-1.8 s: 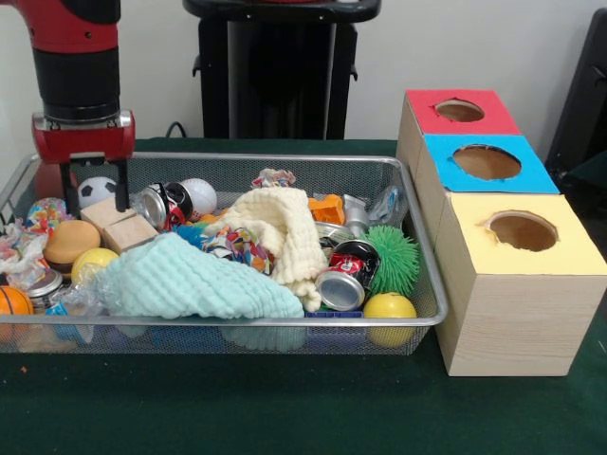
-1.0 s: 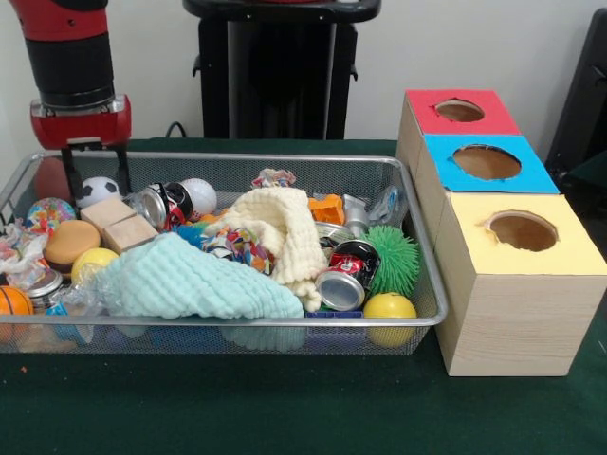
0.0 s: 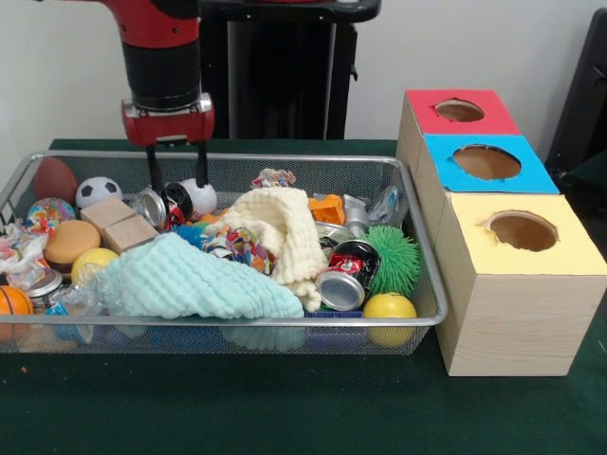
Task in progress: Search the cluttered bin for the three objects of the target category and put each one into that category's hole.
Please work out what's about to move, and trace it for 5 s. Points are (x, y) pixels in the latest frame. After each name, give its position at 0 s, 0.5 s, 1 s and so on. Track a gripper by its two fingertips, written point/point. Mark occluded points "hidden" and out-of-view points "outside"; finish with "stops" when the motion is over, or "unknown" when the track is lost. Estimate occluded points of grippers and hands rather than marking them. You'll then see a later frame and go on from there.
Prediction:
white baseball: (196, 198) (195, 198) (195, 198) (195, 198) (195, 198) (192, 198) (189, 197) (184, 197) (181, 197) (183, 196) (186, 194)
colourful crumpled paper: (274, 186) (274, 186) (274, 186) (274, 186) (274, 192) (269, 194) stops
gripper: (194, 189)/(162, 193) (199, 199)/(167, 199) (231, 191)/(201, 186) (258, 193)/(229, 186) (260, 204)/(233, 197) (252, 223)/(225, 216) (243, 225)/(216, 220) (241, 221)/(214, 219) (237, 215)/(211, 215) (238, 194)/(210, 194) (228, 142)/(197, 139)

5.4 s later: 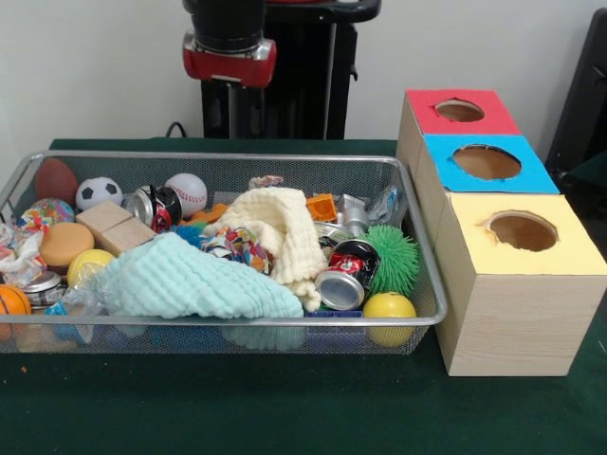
cream cloth: (273, 239) (273, 239) (273, 239) (273, 239) (275, 246) (269, 254) (231, 233) (204, 210) (230, 208) (252, 215) (254, 213)
crushed black can: (154, 207) (154, 207) (154, 207) (154, 207) (154, 207) (153, 205) (145, 198) (140, 194) stops
colourful crumpled paper: (236, 250) (236, 250) (236, 250) (236, 250) (235, 251) (229, 249) (211, 237) (214, 233) (232, 243) (240, 248) (240, 248)
gripper: (244, 131)/(213, 127) (293, 145)/(262, 142) (300, 162)/(270, 158) (293, 194)/(264, 188) (285, 235)/(255, 228) (273, 252)/(243, 244) (196, 236)/(169, 228) (125, 212)/(100, 203) (159, 213)/(129, 205) (241, 196)/(208, 189) (256, 185)/(223, 178)

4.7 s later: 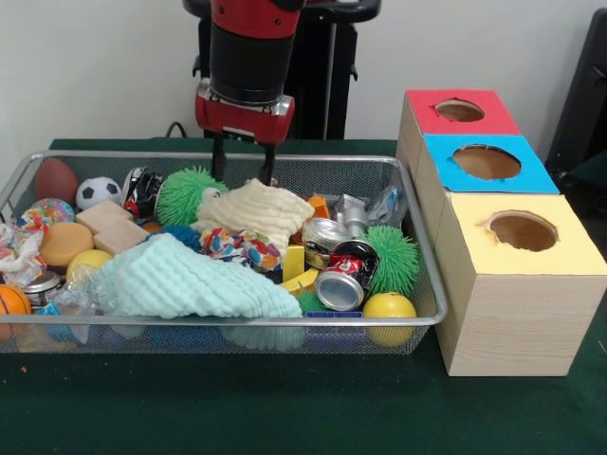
cream cloth: (254, 218) (253, 210) (254, 219) (256, 228) (252, 237) (225, 236) (190, 224) (203, 226) (235, 229) (241, 233) (241, 233)
colourful crumpled paper: (240, 248) (240, 248) (241, 250) (241, 251) (232, 255) (198, 253) (157, 244) (178, 243) (211, 245) stops
gripper: (252, 190)/(219, 183) (260, 186)/(228, 177) (284, 200)/(253, 191) (303, 231)/(272, 220) (297, 255)/(265, 244) (232, 261)/(203, 248) (161, 250)/(134, 237) (181, 246)/(152, 235) (254, 228)/(222, 218) (289, 195)/(256, 186) (318, 195)/(285, 185)

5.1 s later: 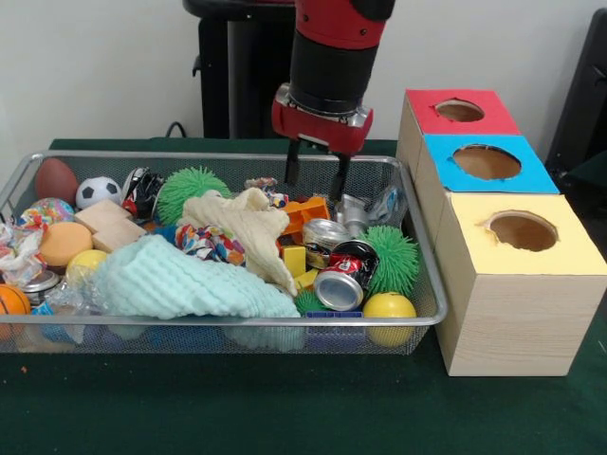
cream cloth: (241, 233) (241, 233) (241, 233) (234, 232) (197, 227) (207, 226) (218, 227) (219, 224) stops
crushed black can: (142, 192) (142, 192) (142, 192) (142, 192) (128, 184) stops
green spiky toy with eyes: (192, 199) (192, 199) (192, 199) (191, 199) (163, 197) (161, 196) (167, 196) stops
colourful crumpled paper: (211, 245) (211, 245) (211, 245) (209, 246) (188, 230) (198, 234) (207, 239) stops
colourful crumpled paper: (265, 194) (265, 194) (265, 194) (265, 194) (286, 191) stops
long orange toy brick: (280, 219) (280, 219) (282, 220) (284, 220) (285, 231) stops
crushed silver and gold can: (326, 242) (326, 242) (323, 246) (300, 254) (249, 245) (291, 263) (300, 267) stops
yellow cheese wedge: (292, 263) (292, 263) (289, 263) hidden (267, 253) hidden hidden (271, 241) stops
gripper: (323, 198)/(290, 188) (332, 221)/(302, 211) (326, 244)/(297, 233) (298, 253)/(269, 241) (203, 247)/(177, 235) (208, 245)/(180, 235) (231, 247)/(202, 237) (241, 237)/(211, 228) (265, 213)/(235, 203) (305, 209)/(274, 199) (308, 214)/(278, 204)

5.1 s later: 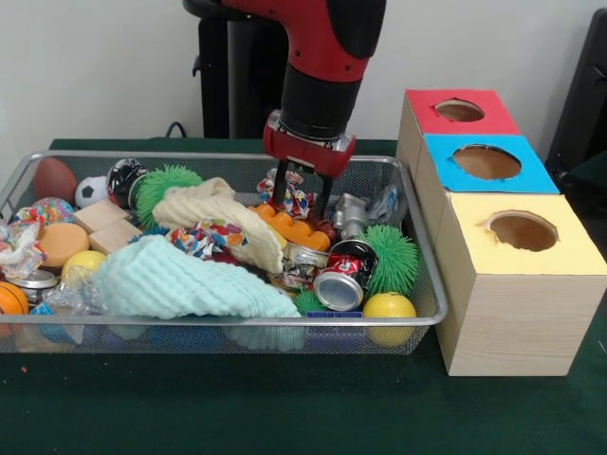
crushed silver and gold can: (300, 267) (300, 267) (300, 267) (300, 267) (300, 267) (300, 267) (300, 267) (300, 268) (301, 268) (303, 265) (307, 254)
gripper: (308, 216)/(279, 206) (303, 220)/(275, 209) (301, 213)/(272, 202) (298, 219)/(268, 207) (299, 230)/(267, 217) (285, 253)/(250, 239) (246, 296)/(211, 280) (242, 306)/(209, 291) (243, 323)/(210, 308) (244, 318)/(211, 303) (251, 284)/(220, 270)

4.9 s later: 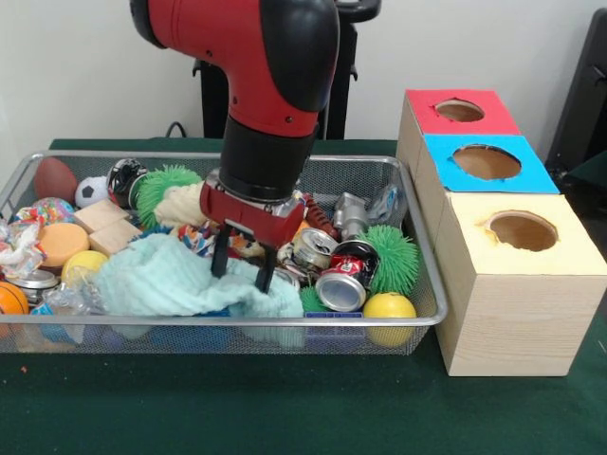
cream cloth: (220, 220) (218, 209) (218, 208) (218, 208) (216, 208) (214, 209) (203, 214) (195, 217) (192, 218) (193, 220) (201, 223)
mint green cloth: (193, 284) (201, 272) (204, 269) (204, 269) (203, 269) (202, 269) (197, 272) (182, 273) (164, 271) (163, 272) (177, 275)
colourful crumpled paper: (210, 239) (219, 224) (219, 222) (219, 222) (217, 222) (214, 223) (196, 228) (162, 230) (133, 230) (133, 230) (155, 230)
gripper: (249, 292)/(217, 278) (265, 261)/(235, 247) (269, 258)/(240, 244) (269, 260)/(240, 246) (265, 259)/(237, 246) (263, 260)/(234, 247) (243, 272)/(213, 259) (210, 276)/(180, 262) (159, 275)/(130, 261) (172, 278)/(142, 266) (204, 284)/(171, 273)

